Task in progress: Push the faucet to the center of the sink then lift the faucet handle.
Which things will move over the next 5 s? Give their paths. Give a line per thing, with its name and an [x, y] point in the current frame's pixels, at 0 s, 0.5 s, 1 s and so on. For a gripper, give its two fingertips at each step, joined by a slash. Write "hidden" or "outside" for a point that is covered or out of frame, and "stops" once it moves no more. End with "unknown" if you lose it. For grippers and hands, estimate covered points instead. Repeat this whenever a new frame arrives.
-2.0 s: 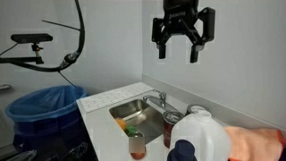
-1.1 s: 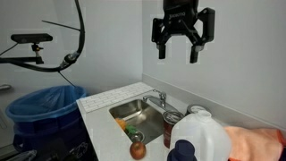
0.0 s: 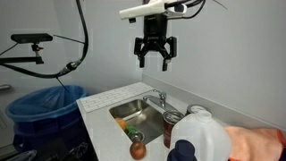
gripper: [164, 71]/[143, 68] [161, 79]/[143, 76] [166, 87]/[149, 85] [167, 88]/[150, 85] [170, 96]/[155, 93] [170, 104]/[155, 101] [168, 106]/[153, 103] [163, 103]/[148, 100] [159, 102]/[144, 99] [159, 100]/[145, 98] [162, 94]/[148, 93]

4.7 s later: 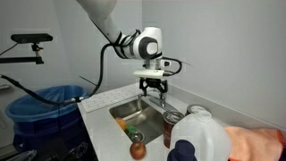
gripper: [161, 98]/[146, 96] [163, 93]/[149, 92] [166, 95]/[153, 93] [170, 88]/[157, 88] [171, 85]/[157, 85] [171, 88]/[157, 88] [169, 89]/[155, 89] [164, 87]/[151, 86] [164, 94]/[150, 93] [169, 94]/[155, 94] [174, 90]/[160, 91]

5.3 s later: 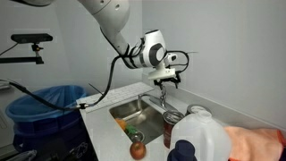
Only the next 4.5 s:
gripper: [176, 88]/[162, 89] [177, 84]/[164, 87] [177, 86]/[164, 89] [173, 87]/[158, 88] [163, 81]/[148, 79] [151, 76]/[135, 73] [145, 75]/[130, 72] stops

